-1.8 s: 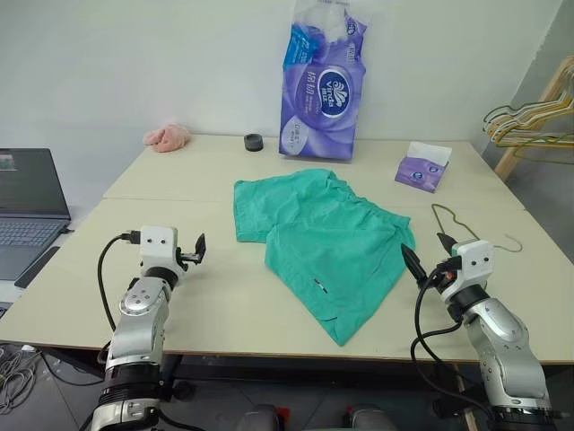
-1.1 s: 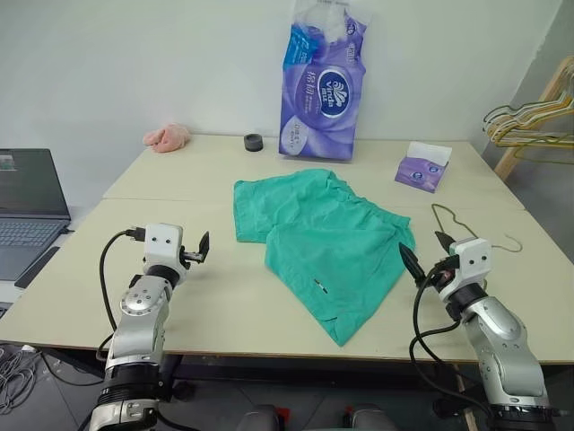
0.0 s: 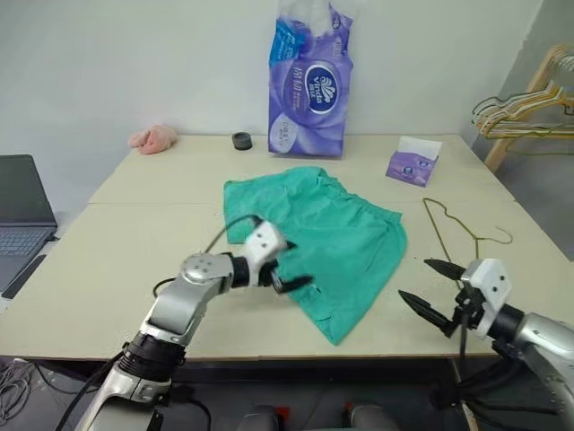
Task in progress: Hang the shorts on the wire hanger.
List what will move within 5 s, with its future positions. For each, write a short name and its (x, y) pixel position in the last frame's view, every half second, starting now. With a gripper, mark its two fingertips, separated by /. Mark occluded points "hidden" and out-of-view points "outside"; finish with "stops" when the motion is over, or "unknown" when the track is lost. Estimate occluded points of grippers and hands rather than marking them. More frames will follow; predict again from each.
green shorts: (317, 241) (311, 239) (306, 237) (294, 233) (287, 227) (279, 222) (275, 230) (293, 254) (316, 284) (313, 302) (311, 310)
olive green wire hanger: (460, 239) (454, 235) (450, 232) (449, 230) (452, 229) (438, 225) stops
left gripper: (298, 245)/(314, 278) (321, 284)/(331, 319) (322, 304)/(326, 324) (286, 298)/(288, 304) (265, 281)/(267, 285) (270, 266)/(272, 269) (260, 294)/(262, 298) (259, 323)/(261, 328) (257, 350)/(258, 355) (236, 387)/(236, 392) (231, 397)/(232, 402)
right gripper: (398, 290)/(423, 260) (399, 315)/(421, 280) (399, 319)/(420, 281) (394, 295)/(412, 259) (382, 266)/(394, 232) (361, 256)/(357, 221) (361, 252)/(357, 238) (379, 293)/(376, 287) (398, 359)/(396, 355) (401, 383)/(400, 379) (396, 388)/(396, 382)

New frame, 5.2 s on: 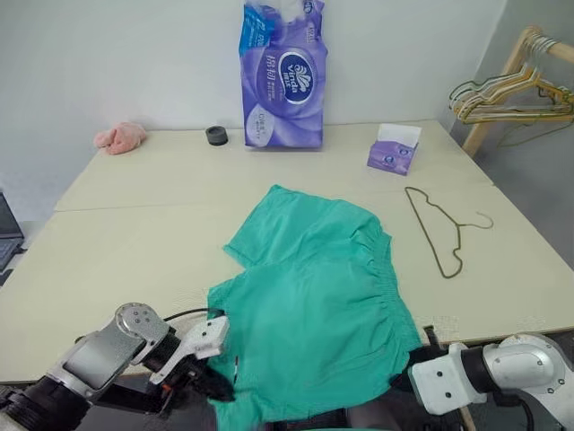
green shorts: (311, 310) (317, 299) (318, 298) (315, 298) (303, 298) (306, 299) (307, 299) (300, 298) stops
olive green wire hanger: (441, 227) (449, 229) (452, 229) (448, 227) (431, 221) (435, 223) (466, 217) (430, 180) (362, 187) (343, 206) (342, 211)
left gripper: (233, 393)/(234, 400) (247, 347)/(246, 374) (268, 254)/(277, 277) (318, 241)/(321, 283) (317, 253)/(315, 295) (319, 249)/(319, 288) (320, 230)/(327, 267) (281, 172)/(300, 194) (269, 195)/(280, 217) (274, 216)/(280, 240) (277, 227)/(284, 254)
right gripper: (391, 384)/(392, 378) (385, 362)/(378, 321) (379, 270)/(400, 232) (456, 240)/(499, 222) (443, 256)/(485, 240) (447, 254)/(472, 244) (471, 262)/(481, 255) (476, 207)/(477, 202) (421, 195)/(420, 190) (399, 204)/(398, 200) (398, 210)/(397, 205)

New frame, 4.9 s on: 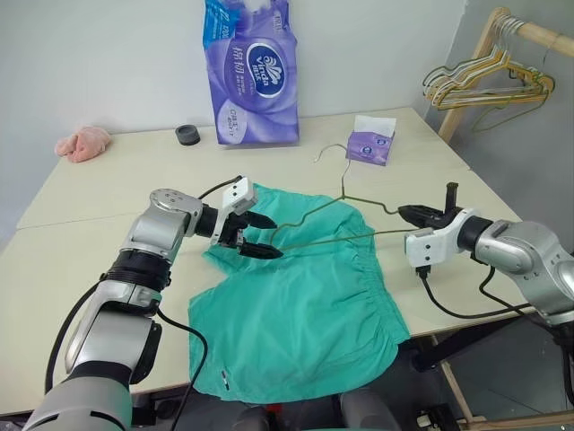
olive green wire hanger: (344, 213) (335, 202) (334, 203) (328, 197) (330, 208) (340, 229) (340, 233) (341, 238) (346, 239) (402, 228) (440, 277)
left gripper: (277, 226)/(283, 254) (279, 229)/(286, 255) (283, 240)/(287, 251) (284, 239)/(286, 243) (282, 242)/(284, 247) (283, 251)/(286, 257) (285, 254)/(288, 259) (287, 256)/(290, 261) (284, 230)/(288, 248) (262, 211)/(270, 229) (287, 220)/(293, 240)
right gripper: (399, 212)/(398, 207) (392, 200)/(391, 196) (391, 203)/(390, 198) (390, 209)/(391, 193) (404, 230)/(410, 202) (409, 254)/(413, 227) (399, 259)/(402, 242) (389, 264)/(391, 258) (394, 271)/(396, 265) (421, 293)/(423, 288) (446, 371)/(448, 366)

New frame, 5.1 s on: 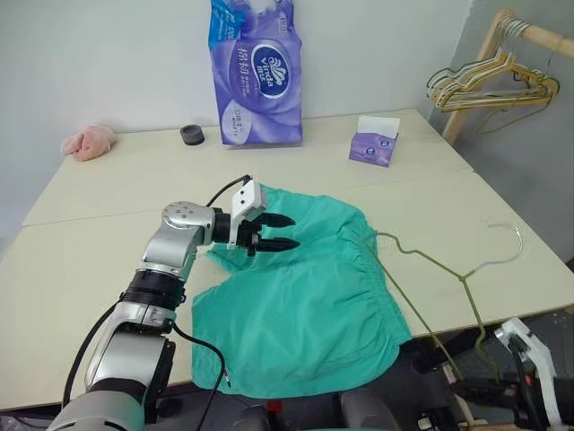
green shorts: (300, 297) (300, 297) (300, 297) (299, 295) (302, 292) (304, 291) (298, 288) (292, 285) (294, 282) (302, 277) (295, 279)
olive green wire hanger: (446, 290) (468, 317) (459, 332) (448, 320) (431, 304) (410, 281) (393, 265) (390, 252) (403, 247) (386, 207) (356, 203)
left gripper: (295, 223)/(300, 243) (302, 229)/(306, 250) (302, 231)/(307, 251) (301, 231)/(305, 251) (298, 231)/(303, 251) (292, 220)/(299, 241) (282, 202)/(293, 220) (281, 196)/(291, 213) (281, 195)/(291, 212) (276, 169)/(289, 183) (286, 166)/(290, 199)
right gripper: (450, 389)/(452, 384) (468, 419)/(471, 415) (467, 429)/(469, 428) (458, 425)/(461, 421) (436, 403)/(438, 398) (409, 364)/(411, 360) (392, 340)/(394, 336) (391, 325)/(393, 320) (406, 319)/(408, 315) (395, 279)/(397, 275) (384, 263)/(385, 259)

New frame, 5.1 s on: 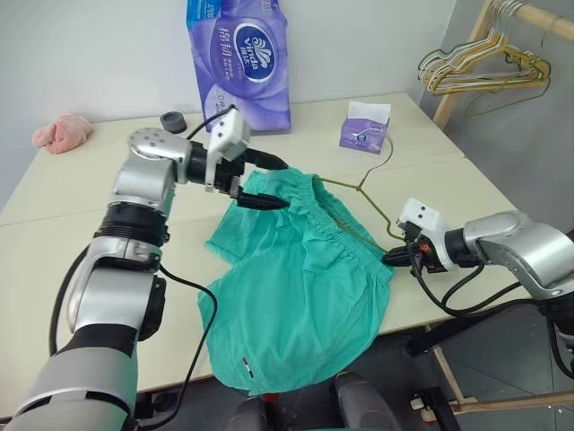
green shorts: (293, 280) (290, 284) (286, 289) (285, 290) (285, 290) (284, 289) (283, 288) (299, 285) (319, 280) (328, 277) (331, 273)
olive green wire hanger: (350, 204) (335, 213) (325, 220) (319, 222) (319, 228) (318, 220) (318, 208) (318, 208) (318, 209) (315, 213) (317, 215)
left gripper: (289, 167)/(291, 205) (294, 194)/(296, 218) (291, 221)/(294, 228) (288, 227)/(290, 230) (287, 230)/(290, 233) (285, 229)/(288, 232) (286, 219)/(289, 222) (285, 219)/(287, 222) (283, 222)/(286, 224) (282, 224)/(285, 226) (285, 226)/(288, 229)
right gripper: (381, 260)/(383, 257) (379, 259)/(381, 254) (379, 256)/(381, 251) (378, 251)/(385, 240) (373, 266)/(395, 242) (366, 275)/(393, 263) (360, 280)/(386, 268) (379, 265)/(398, 255) (406, 246)/(417, 241) (406, 239)/(414, 234) (383, 233)/(389, 228)

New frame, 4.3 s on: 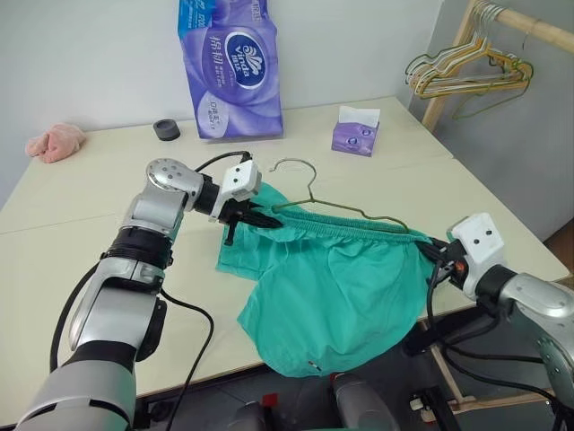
green shorts: (326, 278) (329, 275) (332, 271) (338, 272) (340, 274) (337, 272) (333, 272) (329, 268) (331, 267) (332, 267) (334, 263)
olive green wire hanger: (315, 212) (316, 214) (318, 216) (323, 222) (327, 225) (328, 225) (330, 223) (339, 216) (343, 216) (343, 219) (357, 206)
left gripper: (281, 223)/(283, 225) (284, 225)/(286, 228) (287, 228)/(289, 231) (291, 231)/(293, 234) (294, 232)/(297, 235) (296, 233)/(298, 235) (297, 226)/(299, 229) (270, 194)/(278, 210) (275, 186)/(277, 202) (295, 184)/(292, 200) (285, 174)/(288, 187)
right gripper: (415, 242)/(423, 237) (392, 235)/(399, 230) (369, 229)/(375, 224) (378, 226)/(389, 199) (398, 248)/(407, 219) (378, 247)/(387, 229) (374, 240)/(379, 234) (381, 240)/(384, 236) (384, 239)/(387, 236) (385, 241)/(388, 238) (392, 241)/(395, 237)

